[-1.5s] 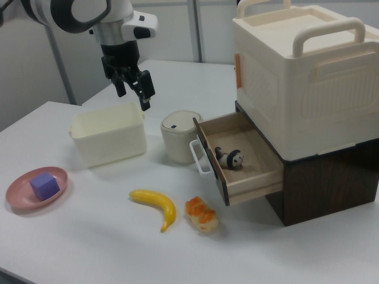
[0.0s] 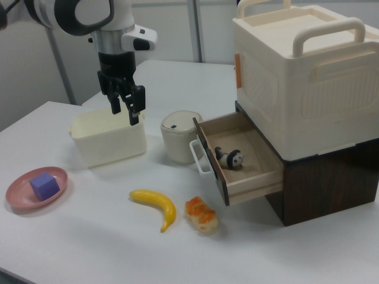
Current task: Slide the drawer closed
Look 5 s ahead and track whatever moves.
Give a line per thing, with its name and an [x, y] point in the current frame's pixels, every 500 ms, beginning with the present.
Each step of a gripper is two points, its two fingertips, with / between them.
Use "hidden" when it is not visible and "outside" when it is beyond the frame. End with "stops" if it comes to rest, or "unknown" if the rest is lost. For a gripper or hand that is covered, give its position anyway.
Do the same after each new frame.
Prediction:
wooden drawer with white handle: [239, 156] [239, 156] [239, 156] [239, 156] [242, 155] [256, 151] [275, 147] [280, 145] [285, 144] [289, 143] [289, 143]
toy panda: [230, 159] [230, 159] [230, 159] [230, 159] [231, 159] [245, 154] [262, 149] hidden hidden hidden hidden
gripper: [134, 123]/[117, 113] [127, 121]/[126, 121] [127, 138]/[127, 138] [157, 174]/[157, 173] [187, 171]/[187, 171] [208, 170]/[207, 169] [232, 161]/[231, 161] [248, 160]/[248, 160] [250, 161]/[250, 161] [197, 154]/[197, 154] [155, 122]/[155, 122]

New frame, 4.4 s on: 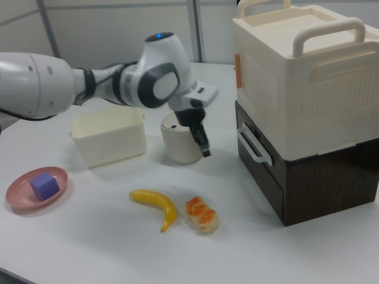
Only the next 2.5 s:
gripper: [210, 155]/[210, 155] [160, 129]/[160, 129] [146, 114]/[145, 113] [157, 116]/[138, 107] [156, 115]/[129, 107] [153, 110]/[126, 103]

